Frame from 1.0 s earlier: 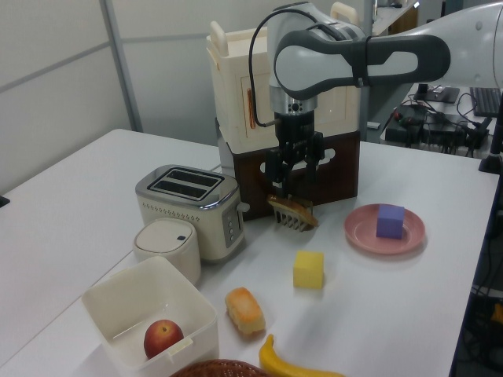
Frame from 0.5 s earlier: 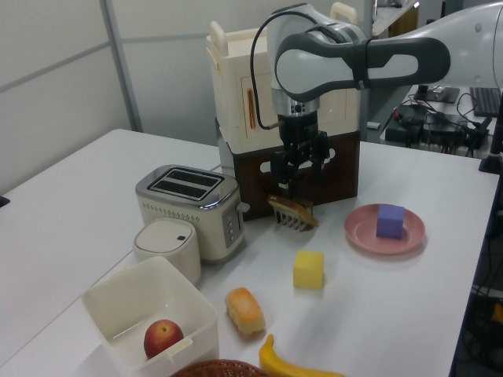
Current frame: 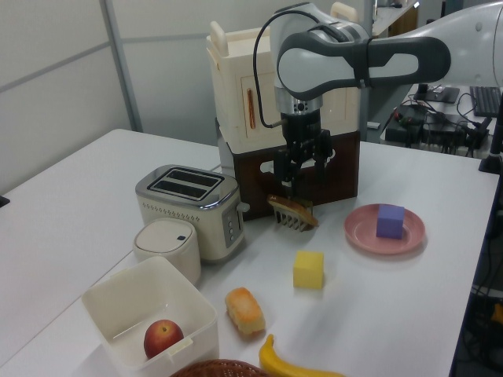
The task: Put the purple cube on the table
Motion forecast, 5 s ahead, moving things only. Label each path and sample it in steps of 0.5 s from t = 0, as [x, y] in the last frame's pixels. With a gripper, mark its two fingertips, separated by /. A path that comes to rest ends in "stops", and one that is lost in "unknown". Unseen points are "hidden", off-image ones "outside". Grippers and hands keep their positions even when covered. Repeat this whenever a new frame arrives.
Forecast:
purple cube: [391, 221] [391, 221] [391, 221] [391, 221] [391, 221] [389, 216] [361, 212] [309, 239] [294, 256] [291, 274] [297, 296]
gripper: [320, 180]/[293, 196] [341, 182]/[318, 201] [381, 183]/[369, 201] [393, 199]/[388, 217] [394, 205]/[391, 225] [393, 209]/[391, 221] [371, 187]/[366, 196] [314, 230]/[303, 243] [302, 241]/[291, 254] [293, 269]/[282, 284] [299, 267]/[284, 288]

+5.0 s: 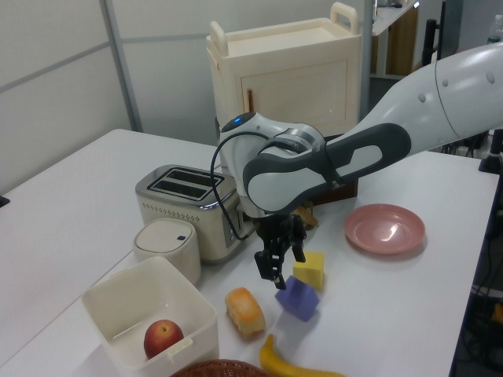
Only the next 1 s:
purple cube: [298, 298] [310, 302] [310, 302]
gripper: [300, 265]/[283, 288] [303, 234]/[282, 259] [325, 159]/[299, 177]

